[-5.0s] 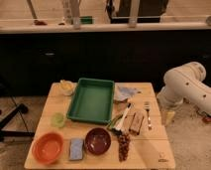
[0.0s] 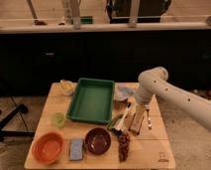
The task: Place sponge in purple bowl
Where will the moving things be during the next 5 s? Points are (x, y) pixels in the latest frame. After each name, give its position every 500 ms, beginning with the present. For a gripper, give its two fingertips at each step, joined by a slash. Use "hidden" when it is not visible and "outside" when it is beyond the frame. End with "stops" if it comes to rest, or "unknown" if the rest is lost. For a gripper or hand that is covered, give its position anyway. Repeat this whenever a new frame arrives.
robot gripper: (137, 119)/(129, 102) (138, 120)/(129, 103) (139, 121)/(129, 103) (140, 122)/(129, 104) (141, 123)/(129, 106) (141, 125)/(129, 109) (142, 126)/(129, 111) (142, 128)/(129, 114) (143, 130)/(129, 116) (143, 131)/(129, 119) (144, 133)/(129, 121)

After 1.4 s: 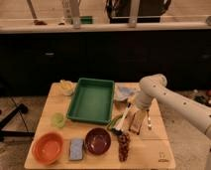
brown rectangular sponge: (136, 123) (136, 123) (136, 123) (136, 123) (136, 123) (136, 123) (136, 123) (136, 123) (135, 123) (132, 123) (130, 124)
robot gripper: (140, 121)/(129, 103) (141, 123)/(129, 106) (141, 125)/(129, 108) (142, 126)/(129, 111) (142, 128)/(129, 113) (143, 129)/(129, 116) (143, 131)/(129, 118) (144, 132)/(129, 121) (142, 132)/(127, 122) (139, 132)/(125, 122) (137, 132)/(124, 122)

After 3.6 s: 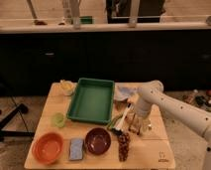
brown rectangular sponge: (136, 123) (134, 123) (132, 123) (130, 124) (128, 124) (125, 124) (123, 124) (121, 125) (119, 125) (116, 125) (114, 125)
robot gripper: (144, 133)/(129, 121) (141, 132)/(127, 122) (139, 132)/(125, 122) (136, 132)/(123, 122) (133, 132)/(121, 123) (131, 131)/(119, 123) (128, 131)/(117, 123) (126, 131)/(116, 124) (123, 131)/(114, 124) (121, 131)/(112, 124) (118, 130)/(110, 125)

